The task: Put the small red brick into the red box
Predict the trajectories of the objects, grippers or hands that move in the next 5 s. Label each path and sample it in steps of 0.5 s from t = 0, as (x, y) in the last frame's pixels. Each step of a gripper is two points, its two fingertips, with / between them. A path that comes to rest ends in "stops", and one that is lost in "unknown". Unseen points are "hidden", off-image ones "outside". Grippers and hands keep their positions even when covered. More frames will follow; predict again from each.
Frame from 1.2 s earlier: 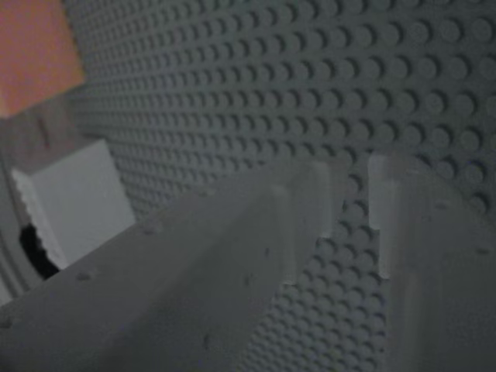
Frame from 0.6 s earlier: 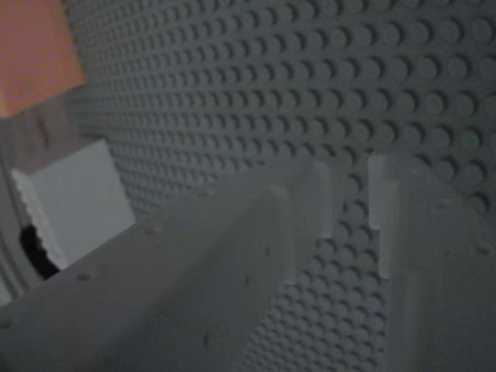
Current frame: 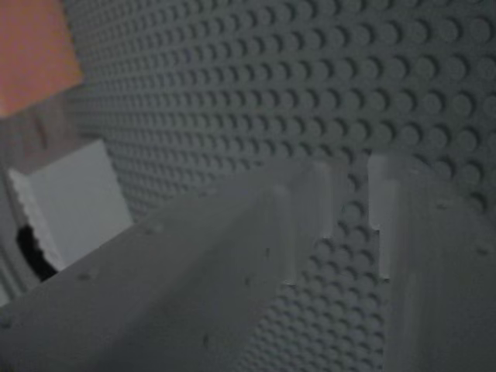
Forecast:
small red brick: hidden hidden hidden (310, 149) (320, 171) (330, 192) (334, 201) (334, 201) (334, 202) hidden hidden
white robot gripper: (339, 194)/(370, 191) (283, 190)/(370, 190) (227, 185)/(370, 189) (208, 184)/(370, 189) (243, 186)/(370, 189) (279, 189)/(371, 190) (293, 190)/(371, 190) (293, 190)/(371, 190) (298, 191)/(371, 190) (324, 193)/(370, 189) (340, 194)/(369, 189)

